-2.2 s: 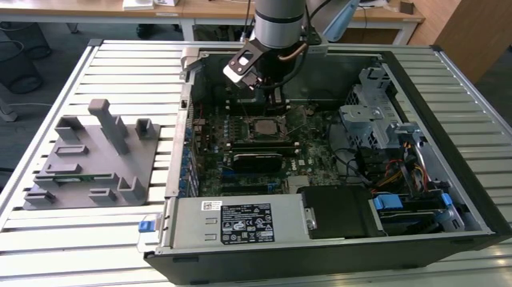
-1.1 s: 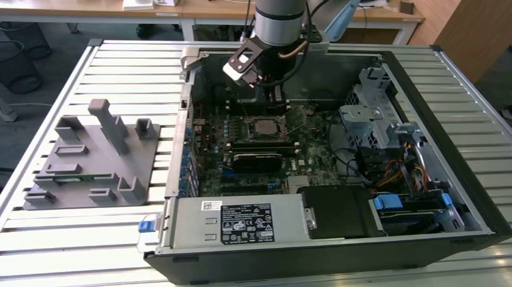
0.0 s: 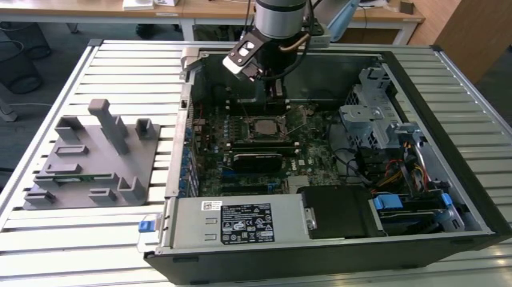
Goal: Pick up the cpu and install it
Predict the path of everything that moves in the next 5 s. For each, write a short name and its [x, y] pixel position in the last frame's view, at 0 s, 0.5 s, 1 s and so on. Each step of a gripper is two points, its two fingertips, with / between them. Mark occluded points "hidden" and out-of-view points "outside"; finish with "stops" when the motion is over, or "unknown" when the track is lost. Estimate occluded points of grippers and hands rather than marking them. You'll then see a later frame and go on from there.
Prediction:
gripper: [269, 113]/[269, 113] [269, 111]/[269, 111] [270, 109]/[269, 109] [270, 107]/[270, 107] [270, 105]/[270, 105] [270, 105]/[270, 104] [272, 105]/[272, 104] [275, 105]/[275, 105] [277, 105]/[277, 105] [280, 105]/[280, 105] [281, 105]/[281, 105]

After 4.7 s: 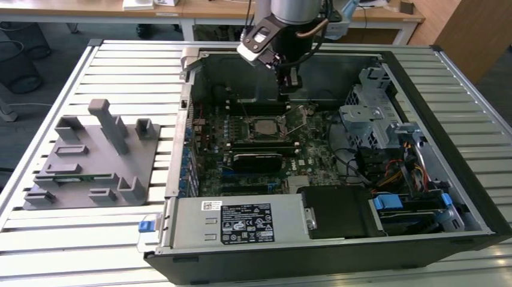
gripper: [281, 105]/[281, 105] [282, 105]/[282, 105] [283, 105]/[283, 105] [287, 105]/[287, 105] [291, 105]/[291, 105] [295, 105]/[295, 105] [296, 105]/[296, 105] [297, 106]/[297, 106] [299, 107]/[299, 106] stops

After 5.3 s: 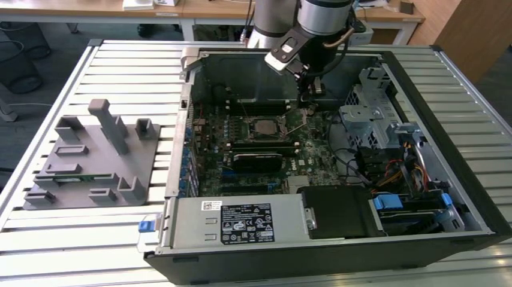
gripper: [300, 111]/[300, 110] [301, 112]/[301, 112] [304, 112]/[304, 112] [307, 113]/[307, 112] [309, 113]/[309, 113] [310, 114]/[310, 114] [312, 115]/[312, 114] [313, 116]/[313, 115] [313, 117]/[313, 117] stops

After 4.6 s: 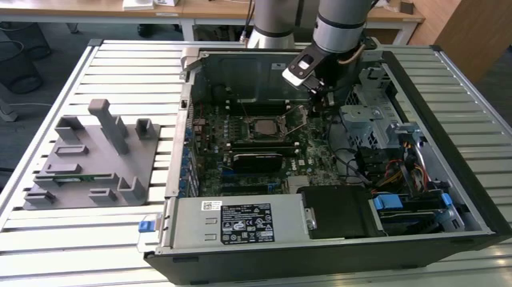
gripper: [312, 120]/[312, 120] [309, 120]/[309, 120] [307, 120]/[307, 120] [305, 120]/[305, 120] [303, 120]/[303, 120] [301, 120]/[301, 120] [299, 120]/[299, 120] stops

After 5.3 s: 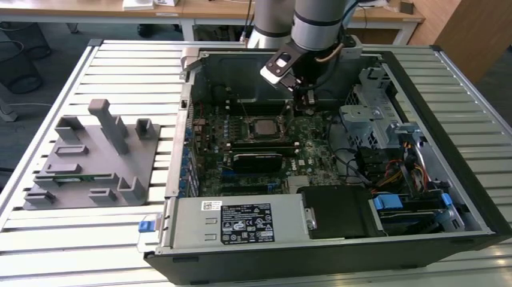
metal CPU socket retention plate: [286, 116] [284, 116] [280, 116] [273, 119] [268, 123] [266, 126] stops
gripper: [295, 119]/[295, 118] [293, 119]/[293, 118] [290, 119]/[290, 118] [286, 119]/[286, 119] [281, 119]/[281, 119] [277, 120]/[276, 120] [276, 121]/[276, 120] [273, 121]/[273, 121] [269, 121]/[269, 121] stops

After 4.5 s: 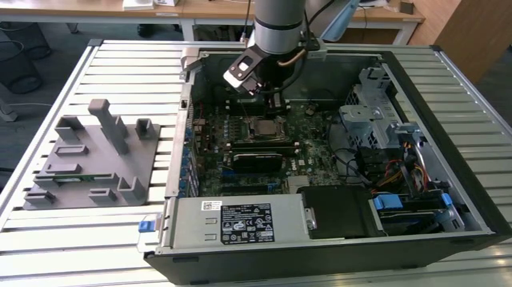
gripper: [268, 121]/[268, 121] [266, 122]/[266, 122] [262, 123]/[262, 122] [262, 123]/[262, 123] [261, 123]/[261, 123] [259, 125]/[259, 124] [258, 126]/[258, 126] [257, 127]/[257, 127] [255, 127]/[255, 127] stops

